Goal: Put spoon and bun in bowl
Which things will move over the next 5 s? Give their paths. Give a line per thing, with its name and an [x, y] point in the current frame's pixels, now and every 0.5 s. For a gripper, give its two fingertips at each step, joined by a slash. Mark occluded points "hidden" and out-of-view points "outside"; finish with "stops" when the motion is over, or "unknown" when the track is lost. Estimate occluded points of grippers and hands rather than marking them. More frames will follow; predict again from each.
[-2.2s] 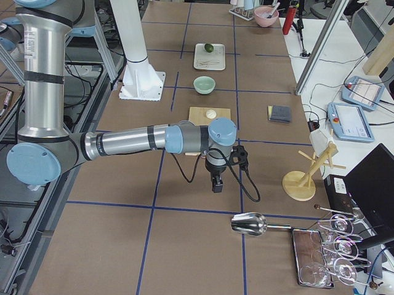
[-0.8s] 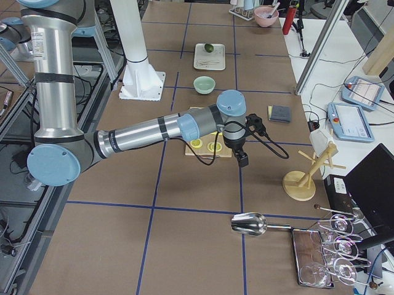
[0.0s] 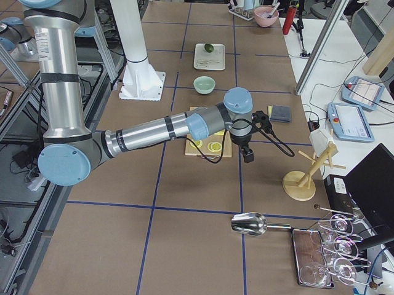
white spoon: [208, 63] [208, 63] [208, 63] [208, 63] [208, 63] [208, 63] [208, 62] [208, 62] [210, 65] [210, 72] [209, 79]
robot's left gripper: [235, 6]/[230, 9] [231, 27]/[228, 32] [220, 44]/[220, 51] [216, 53]/[217, 60] [214, 57]/[216, 63] [213, 59]/[214, 65] [213, 61]/[213, 64] [213, 61]/[213, 62] [218, 63]/[218, 64] [218, 73]/[219, 74] [213, 77]/[215, 78]

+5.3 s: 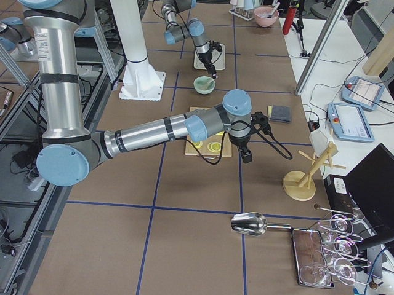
white bun: hidden hidden [211, 114] [211, 114] [211, 114] [211, 114] [211, 110] [209, 99] [207, 87] [206, 79] [204, 81]
robot's left gripper: [211, 74]/[215, 78] [217, 55]/[216, 61] [236, 22]/[231, 29] outside/[228, 1] outside stops
robot's right gripper: [236, 142]/[245, 160] [234, 130]/[244, 146] [236, 108]/[245, 123] [230, 85]/[235, 98] [214, 87]/[218, 98] [210, 106]/[212, 114] [208, 111]/[210, 118] [208, 111]/[209, 112] [210, 88]/[210, 89] [204, 79]/[204, 81] [205, 74]/[207, 83]

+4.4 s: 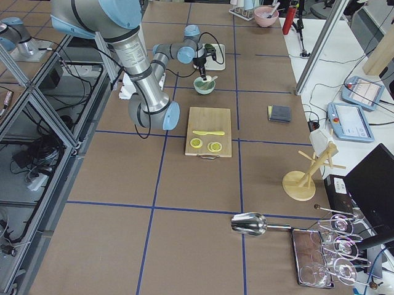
white bun: [206, 79] [205, 81] [202, 82] [200, 84] stops
robot's right gripper: [205, 79]/[206, 80] [203, 76]/[204, 83] [222, 77]/[226, 86] [251, 104]/[261, 116] [250, 143]/[261, 159] [228, 178]/[236, 197] [221, 183]/[226, 204] stops

